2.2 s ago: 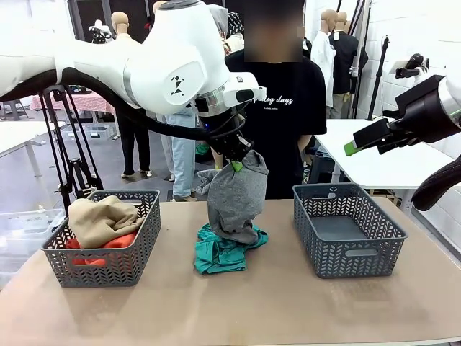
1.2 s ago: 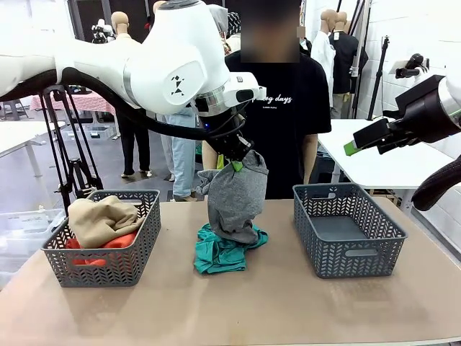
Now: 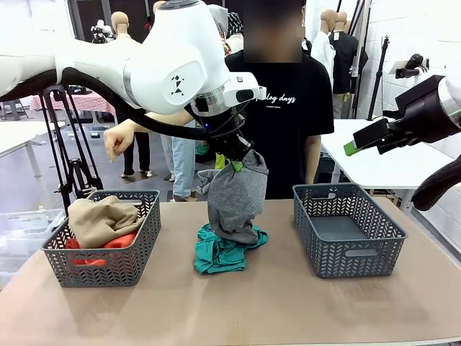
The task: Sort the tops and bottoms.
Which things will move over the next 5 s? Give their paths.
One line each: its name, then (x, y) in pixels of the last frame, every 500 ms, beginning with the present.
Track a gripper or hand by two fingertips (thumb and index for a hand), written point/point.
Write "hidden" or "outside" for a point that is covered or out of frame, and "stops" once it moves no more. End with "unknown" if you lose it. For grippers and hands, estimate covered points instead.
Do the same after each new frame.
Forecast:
grey garment: (235, 197) (235, 197) (235, 197) (224, 176) (190, 163) (156, 150) (129, 147) (104, 166) (102, 181) (106, 195) (110, 208)
hand on the left: (117, 153)/(112, 161) (115, 164)/(109, 178) (115, 161)/(109, 175) (116, 158)/(110, 172) (116, 155)/(111, 170) (117, 153)/(112, 168) (118, 152)/(113, 166) (195, 180)/(190, 186) outside outside outside
robot's left gripper: (238, 167)/(237, 166) (238, 166)/(237, 166) (238, 167)/(237, 166) (222, 135)/(221, 135) (151, 98)/(149, 98) (158, 102)/(157, 101) (125, 98)/(124, 97) (101, 120)/(100, 120) (98, 174)/(96, 174) (103, 182)/(102, 181) (121, 195)/(120, 195)

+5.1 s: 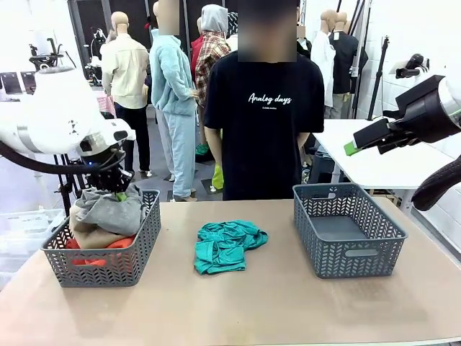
grey garment: (110, 210) (109, 215) (109, 219) stops
robot's left gripper: (122, 199)/(120, 199) (120, 224)/(118, 224) (118, 223)/(116, 223) (115, 209)/(100, 207) (120, 199)/(93, 195) (121, 199)/(92, 196) (121, 199)/(92, 196) (121, 199)/(92, 196) (121, 199)/(92, 196) (136, 156)/(108, 152) (149, 158)/(127, 150)

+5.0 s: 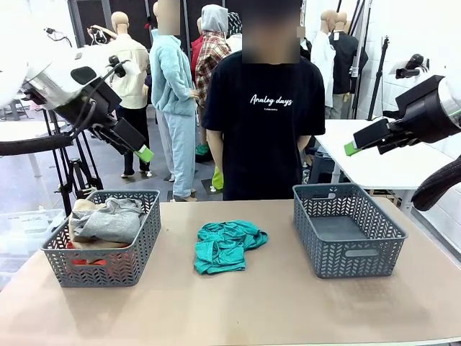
robot's right gripper: (378, 151)/(347, 151) (378, 151)/(347, 151) (387, 125)/(354, 128) (317, 111)/(290, 117) (275, 129)/(254, 133) (283, 118)/(261, 123) (259, 160)/(239, 167) (233, 185)/(217, 193) (230, 196)/(215, 204) (231, 207)/(216, 216) (231, 224)/(215, 234)

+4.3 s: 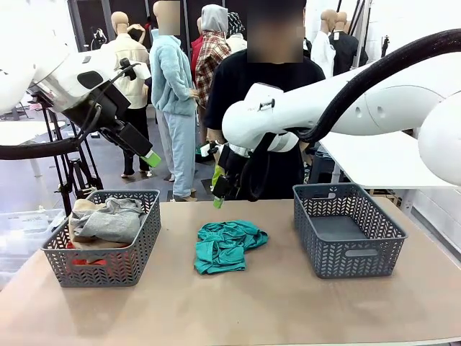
teal garment: (227, 246) (227, 246) (227, 247) (227, 247) (227, 247) (227, 247) (227, 246) (241, 223) (255, 193) (258, 176) (255, 172)
robot's right gripper: (231, 198)/(216, 207) (231, 219)/(215, 230) (230, 225)/(215, 235) (233, 224)/(218, 236) (232, 232)/(221, 240) (227, 236)/(225, 238) (226, 232)/(225, 233) (243, 190)/(242, 190) (260, 145)/(259, 145) (260, 125)/(259, 126) (260, 126)/(259, 127)

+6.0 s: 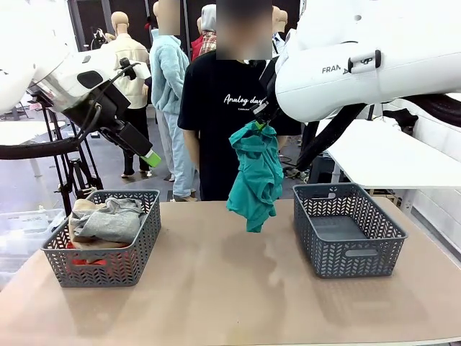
teal garment: (256, 174) (256, 173) (256, 174) (256, 174) (256, 174) (256, 174) (256, 174) (256, 174) (256, 174) (247, 166) (237, 156)
hand on the left: outside outside (197, 205)/(192, 212) (174, 200)/(165, 203) (103, 130)/(93, 135) (131, 152)/(128, 165) (129, 155)/(124, 169) (125, 155)/(120, 170) (120, 154)/(114, 169) (116, 154)/(110, 169) (113, 154)/(107, 169)
robot's left gripper: (156, 163)/(135, 152) (156, 163)/(135, 152) (156, 163)/(135, 152) (156, 163)/(135, 152) (156, 163)/(135, 152) (156, 163)/(135, 152) (156, 163)/(135, 152) (156, 163)/(135, 152) (126, 144)/(108, 133) (84, 133)/(65, 122) (36, 136)/(13, 127)

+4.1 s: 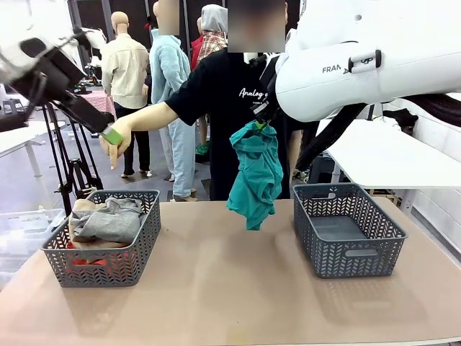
teal garment: (256, 174) (245, 164) (235, 154) (217, 145) (189, 138) (161, 130) (131, 157) (112, 179) (106, 193) (106, 200) (108, 200)
hand on the left: (119, 154)/(113, 169) (116, 154)/(110, 169) (113, 154)/(106, 169) (111, 153)/(105, 168) (111, 151)/(105, 165) (111, 149)/(105, 163) (153, 136)/(148, 141) outside outside outside outside
robot's left gripper: (115, 140)/(96, 129) (77, 134)/(57, 124) (27, 132)/(3, 124) (33, 135)/(10, 127) stops
robot's right gripper: (260, 126)/(259, 126) (260, 126)/(259, 126) (253, 121)/(252, 122) (194, 72)/(192, 73) (141, 84)/(140, 85) (147, 74)/(146, 74) (121, 105)/(119, 105) (106, 132)/(105, 133) (99, 183)/(98, 184) (106, 212)/(105, 213) (111, 196)/(103, 200)

